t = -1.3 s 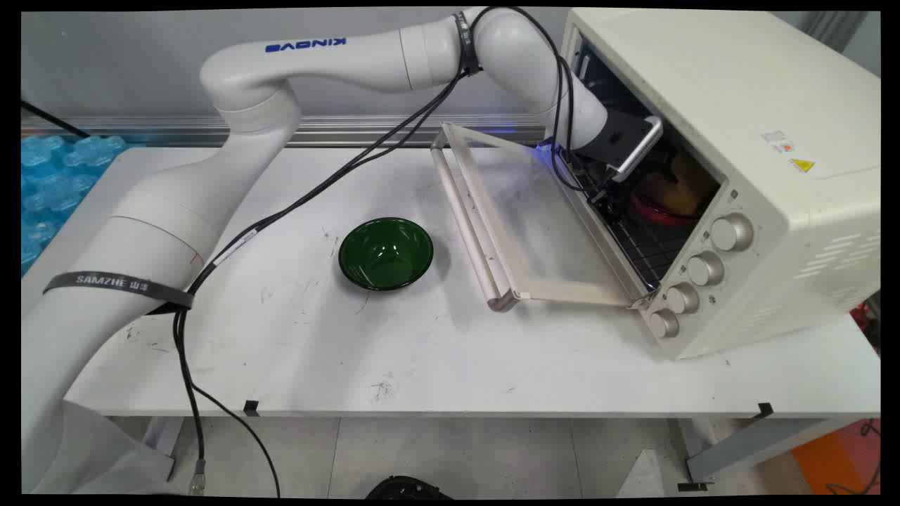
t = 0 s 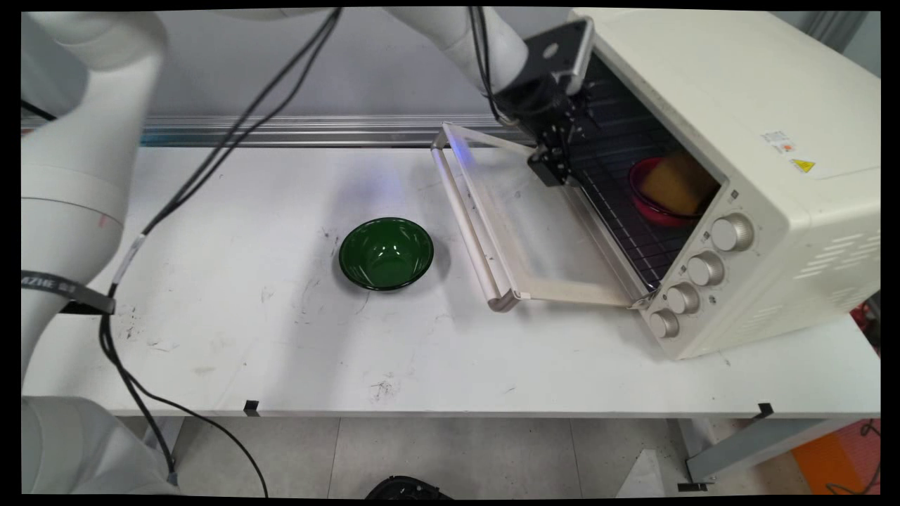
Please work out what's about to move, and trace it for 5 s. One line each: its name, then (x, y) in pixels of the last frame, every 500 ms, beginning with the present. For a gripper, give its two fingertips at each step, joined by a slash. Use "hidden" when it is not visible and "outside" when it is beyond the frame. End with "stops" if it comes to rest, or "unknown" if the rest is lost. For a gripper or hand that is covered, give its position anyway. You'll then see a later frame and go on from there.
glass oven door with handle: (525, 222) (525, 222) (525, 222) (525, 222) (525, 222) (525, 222) (525, 222) (525, 222) (527, 219) (537, 206) (544, 197)
black robot gripper: (560, 183)/(592, 135) (527, 163)/(529, 115) (468, 164)/(459, 119) (422, 180)/(409, 138) (413, 209)/(400, 168) (429, 235)/(418, 196) (444, 241)/(434, 206) (456, 238)/(447, 208) (469, 231)/(460, 205) (481, 212)/(472, 187) (491, 198)/(481, 174)

